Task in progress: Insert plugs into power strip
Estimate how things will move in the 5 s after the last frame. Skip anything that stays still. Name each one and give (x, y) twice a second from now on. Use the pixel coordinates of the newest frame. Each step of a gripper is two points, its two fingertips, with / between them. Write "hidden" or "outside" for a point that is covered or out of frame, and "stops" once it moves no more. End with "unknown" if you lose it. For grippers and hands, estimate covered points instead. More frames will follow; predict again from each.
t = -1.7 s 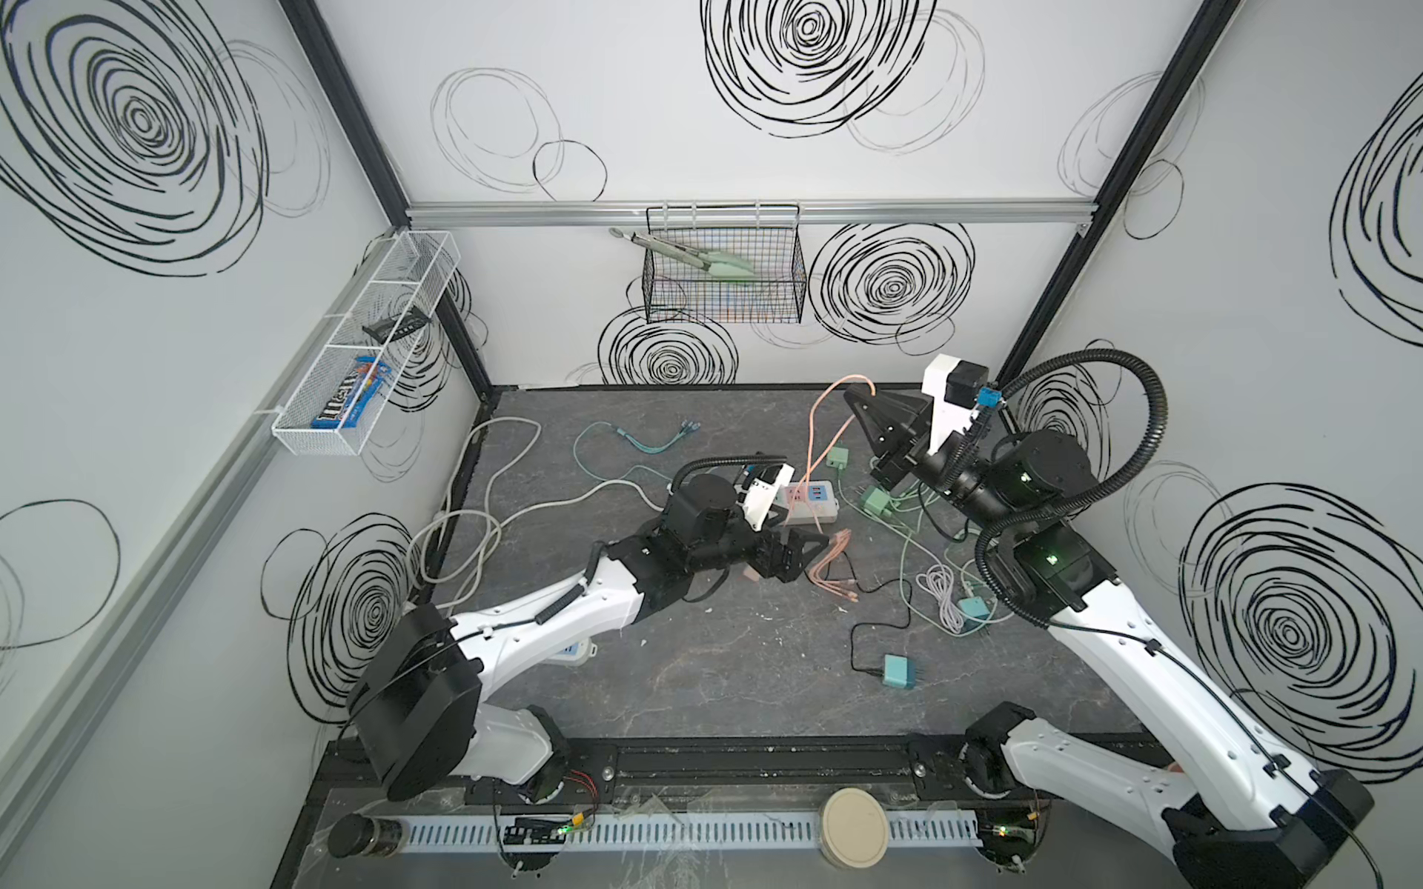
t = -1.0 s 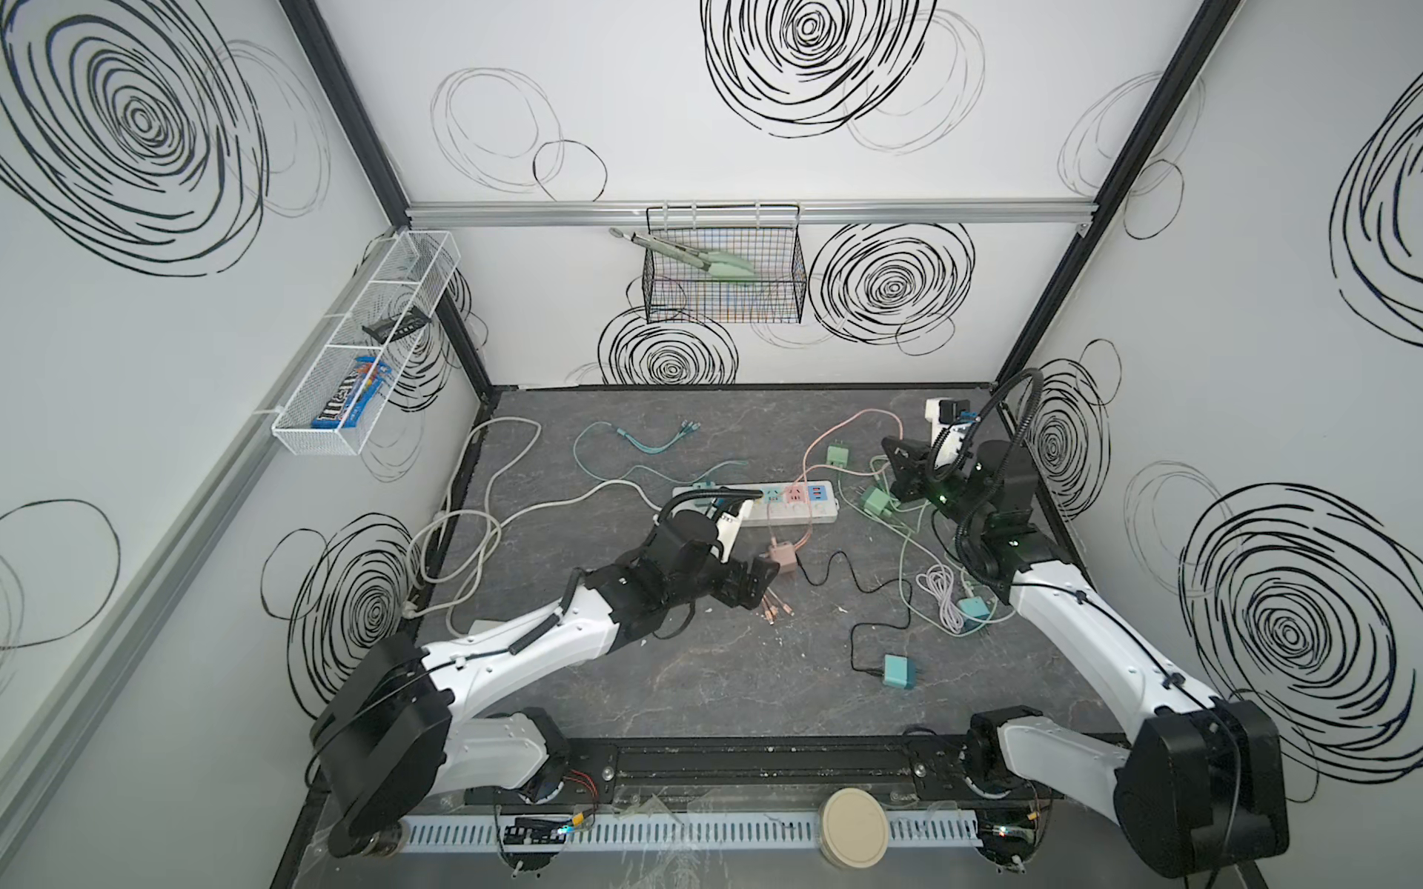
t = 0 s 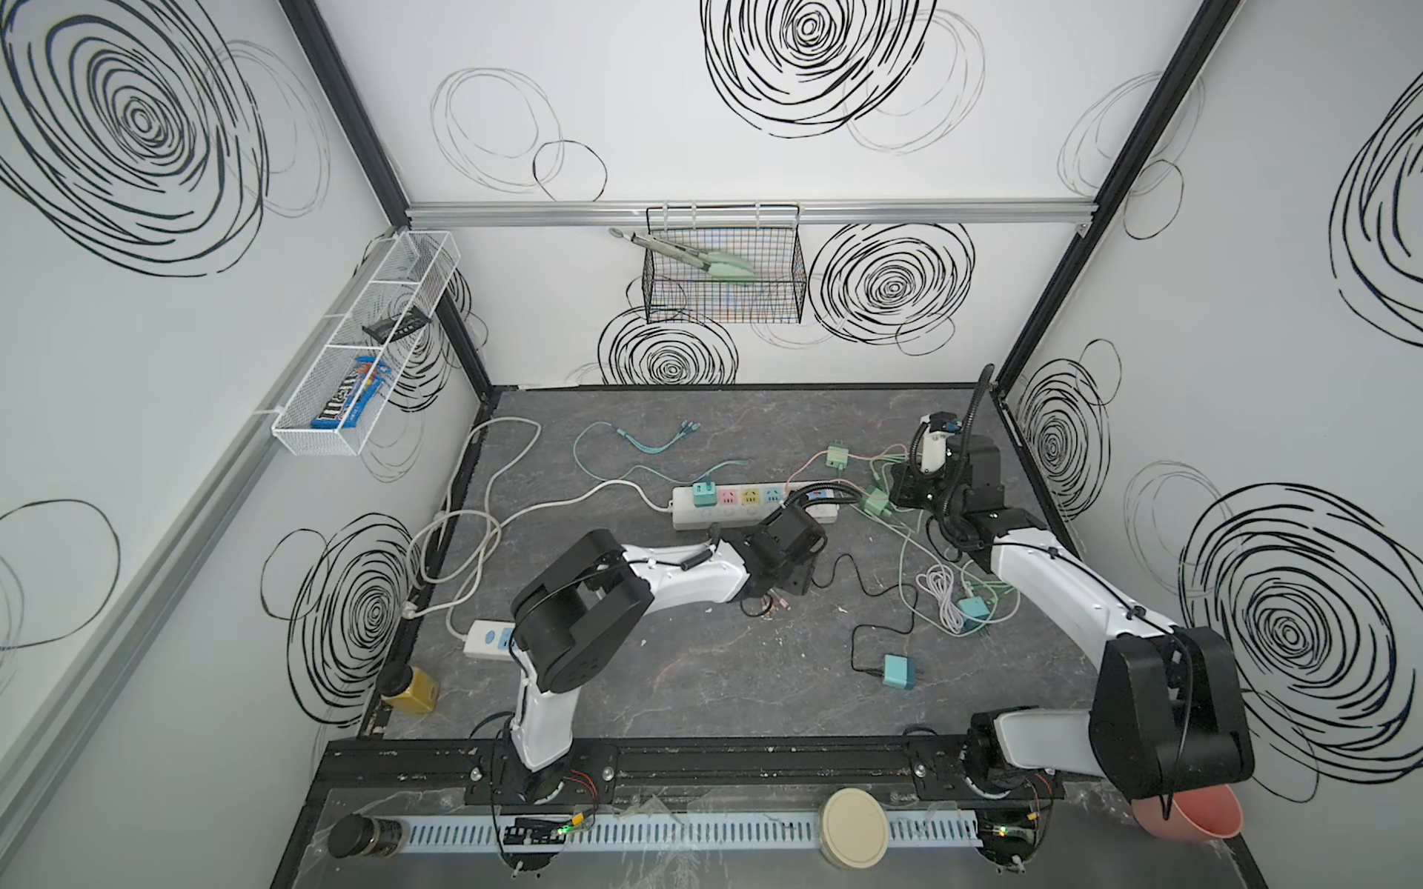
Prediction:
pink charger plug: hidden hidden hidden hidden (747, 462) (750, 381) (739, 343) (741, 362) (757, 399) (748, 394) (745, 381)
left gripper: (816, 560)/(800, 591) (815, 560)/(799, 590) (814, 560)/(798, 589) (790, 553)/(781, 577) (750, 485)/(764, 496) (739, 386)/(765, 391) (727, 351)/(751, 354) (731, 369)/(751, 373) (748, 402)/(764, 410) (740, 396)/(756, 404) (737, 383)/(752, 393)
right gripper: (892, 471)/(898, 467) (892, 472)/(898, 468) (892, 473)/(898, 469) (894, 463)/(901, 459) (907, 411)/(914, 406) (902, 282)/(910, 278) (871, 245)/(880, 241) (852, 293)/(859, 287) (846, 365)/(849, 359) (896, 408)/(889, 389) (889, 434)/(871, 408)

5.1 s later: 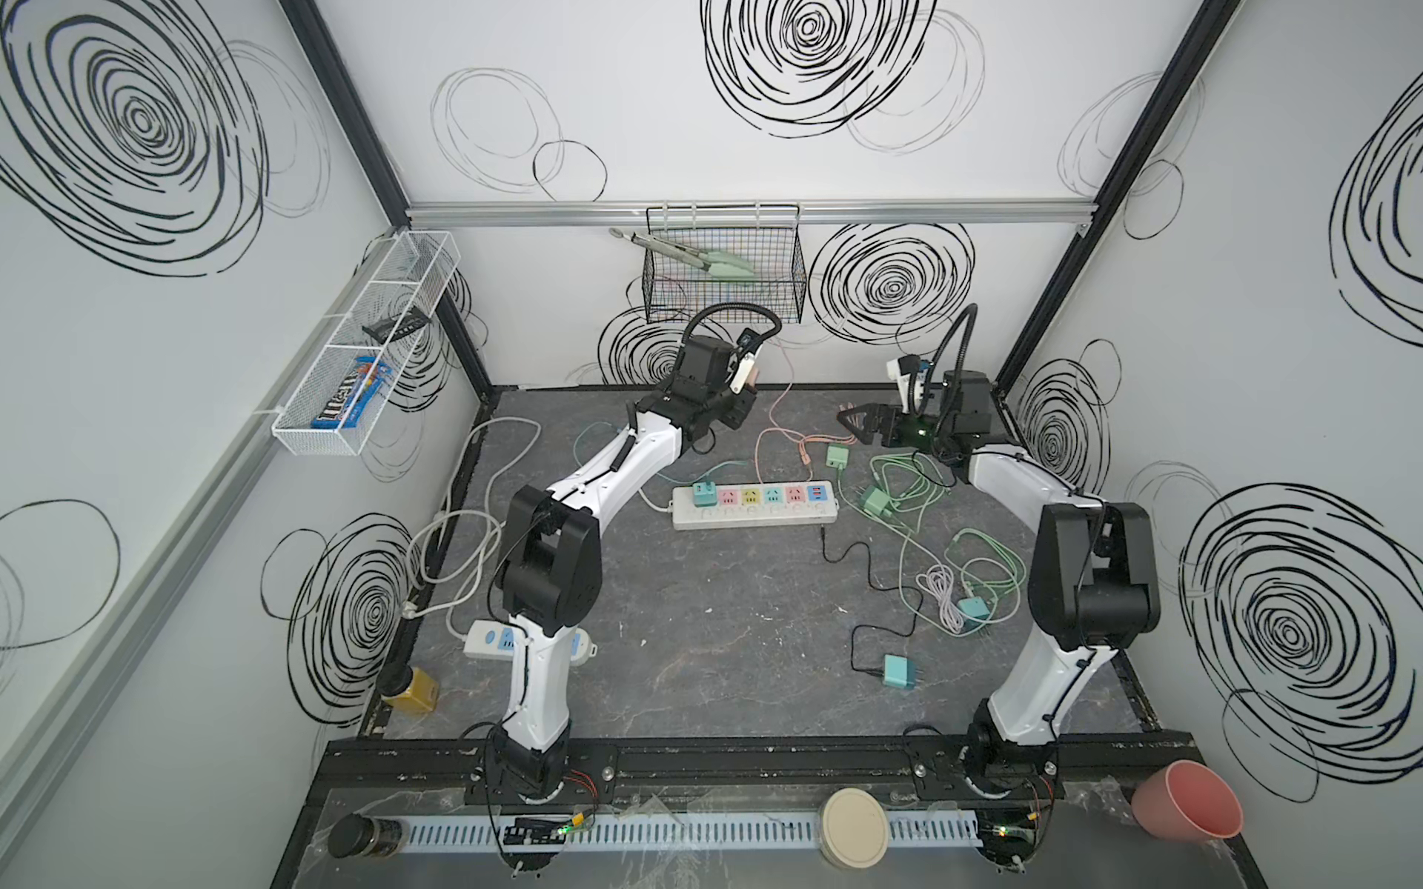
pink charger plug: (749, 378) (755, 415) (769, 437) (772, 442) (772, 442) (781, 412) (781, 374) (743, 449) hidden hidden hidden
left gripper: (740, 380)/(756, 393) (746, 411)/(756, 427) (763, 431)/(766, 450) (763, 435)/(765, 455) (752, 422)/(762, 467) (717, 405)/(740, 453) (674, 422)/(699, 426) (660, 452)/(672, 481) (650, 468)/(665, 499) stops
right gripper: (858, 438)/(838, 413) (815, 448)/(801, 429) (794, 453)/(788, 433) (782, 451)/(777, 435) (778, 450)/(775, 436) (782, 422)/(783, 406) (780, 387)/(788, 367) (745, 461)/(751, 443) (748, 467)/(750, 449) (736, 478)/(736, 461) (695, 497)/(697, 479)

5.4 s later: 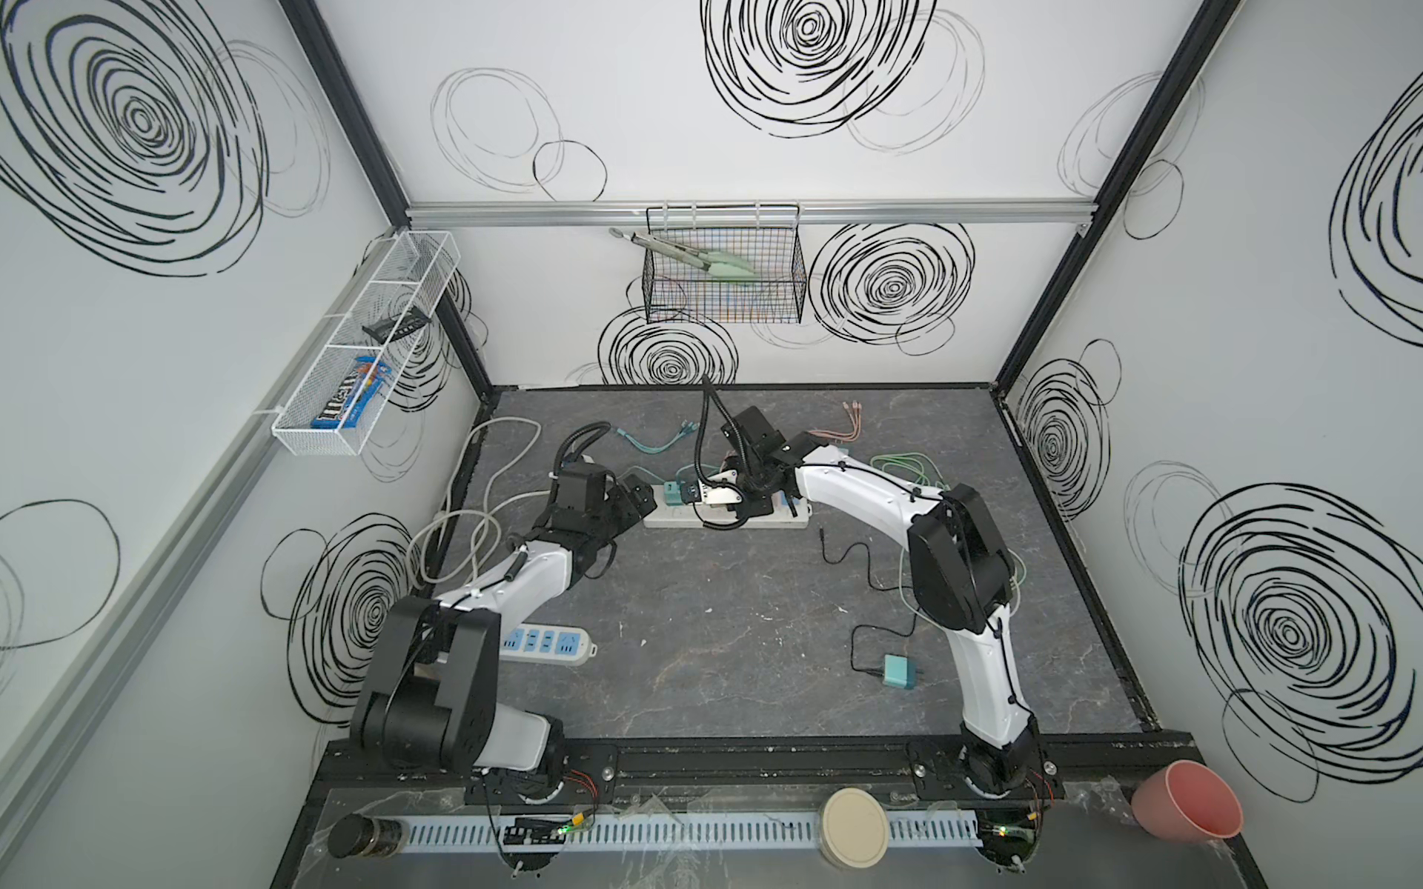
white power strip with colored sockets: (727, 507) (725, 507) (725, 507) (725, 507) (725, 505) (740, 519) stops
left gripper: (636, 473)/(656, 505) (632, 436)/(653, 461) (637, 438)/(659, 465) (641, 441)/(661, 469) (648, 449)/(665, 478) (665, 473)/(676, 504) (667, 485)/(676, 518) (665, 485)/(674, 518) (663, 482)/(674, 513) (661, 485)/(679, 512) (653, 498)/(670, 527)
right gripper: (687, 496)/(689, 478) (668, 502)/(671, 484) (664, 500)/(667, 482) (662, 500)/(664, 482) (662, 499)/(664, 481) (689, 515)/(688, 496) (705, 527)/(700, 507) (700, 527)/(696, 507) (707, 527)/(703, 505) (741, 520)/(730, 493) (765, 529)/(756, 505)

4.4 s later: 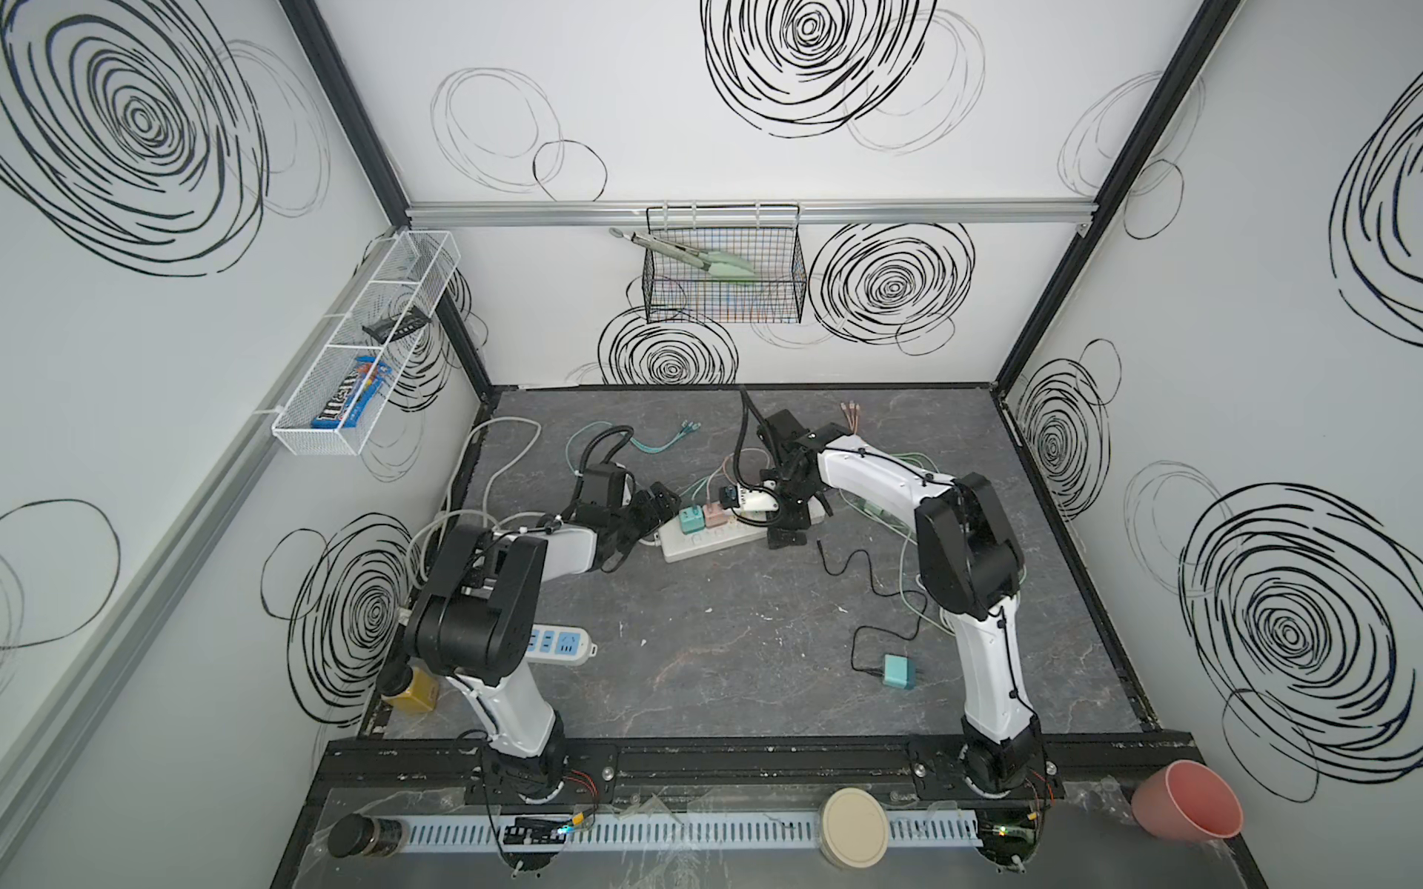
left gripper: (663, 482)/(680, 509) (655, 495)/(671, 524) (653, 517)/(668, 548) (662, 543)/(676, 574) (666, 543)/(679, 576) (673, 541)/(684, 576) (682, 537)/(691, 573) stops
right gripper: (736, 518)/(725, 491) (760, 527)/(750, 503) (765, 535)/(756, 514) (733, 534)/(725, 515) (725, 528)/(717, 508) (738, 526)/(728, 505) (798, 540)/(792, 516) (869, 580)/(881, 552) (880, 570)/(898, 547) (883, 537)/(894, 525) (851, 485)/(857, 478)

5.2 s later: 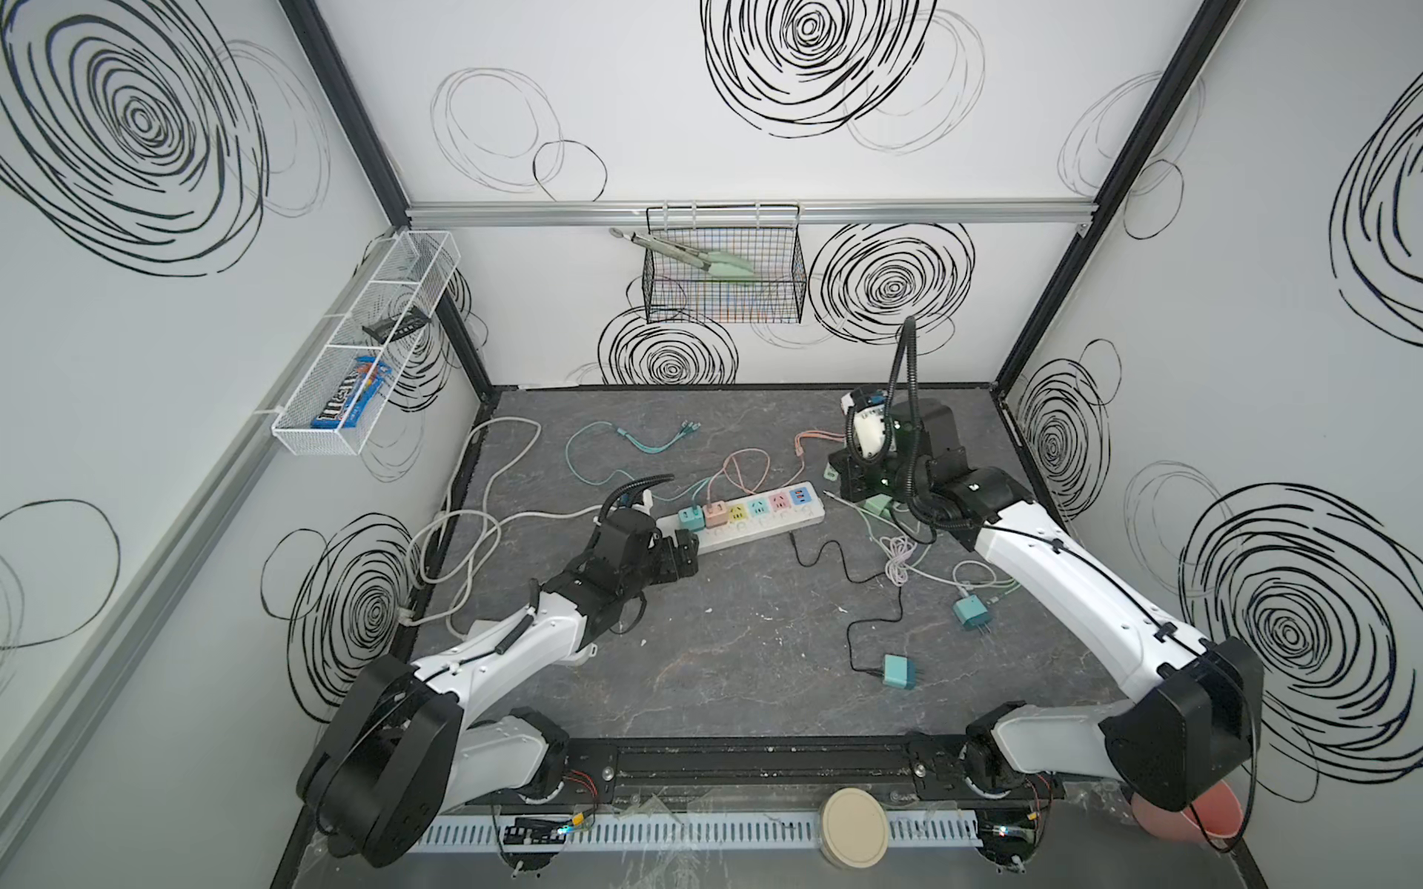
light green charger plug: (834, 471) (785, 508) (737, 544) hidden hidden hidden hidden (743, 489) (743, 484) (740, 479) (735, 474)
left gripper: (694, 533)/(696, 571) (692, 535)/(694, 575) (690, 537)/(692, 579) (747, 560)/(740, 600) (778, 562)/(763, 596) (774, 556)/(758, 587) (774, 558)/(756, 589) (745, 512)/(751, 527) (734, 487)/(749, 497) stops
right gripper: (829, 460)/(836, 453) (822, 485)/(829, 479) (815, 511)/(822, 504) (828, 506)/(835, 498) (869, 502)/(876, 493) (883, 498)/(889, 491) (883, 498)/(889, 491) (883, 522)/(891, 504) (876, 566)/(888, 544) (873, 598)/(884, 578) (872, 588)/(881, 574)

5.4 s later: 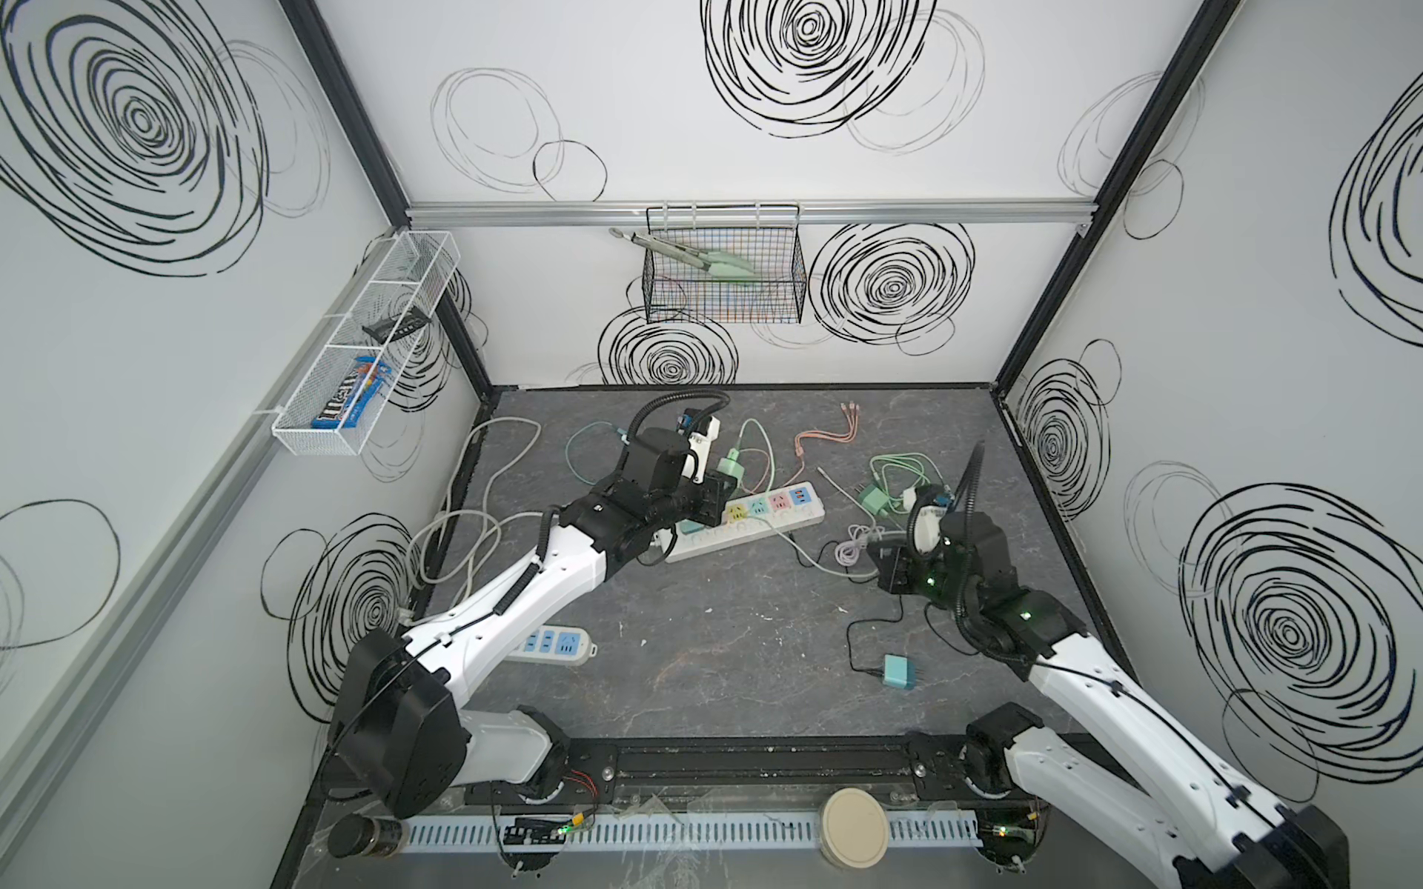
light green charger plug: (729, 467) (743, 447) (754, 436) (758, 458) (753, 453) (750, 444) (746, 442) (741, 442) (737, 442) (746, 455) (767, 469)
left gripper: (720, 471)/(736, 480) (731, 450)/(748, 460) (742, 437)/(759, 449) (750, 454)/(760, 471) (751, 445)/(760, 463) (748, 435)/(757, 455) (743, 434)/(752, 453) (738, 435)/(747, 453) (733, 435)/(741, 453) (739, 447)/(749, 465) (758, 458)/(767, 478)
right gripper: (869, 551)/(878, 545) (883, 439)/(892, 432) (880, 351)/(889, 344) (814, 360)/(821, 354) (838, 419)/(832, 400) (812, 505)/(794, 481) (796, 504)/(784, 484) (788, 481)/(785, 467) (780, 458)/(787, 450) (799, 408)/(806, 402) (794, 407)/(800, 400)

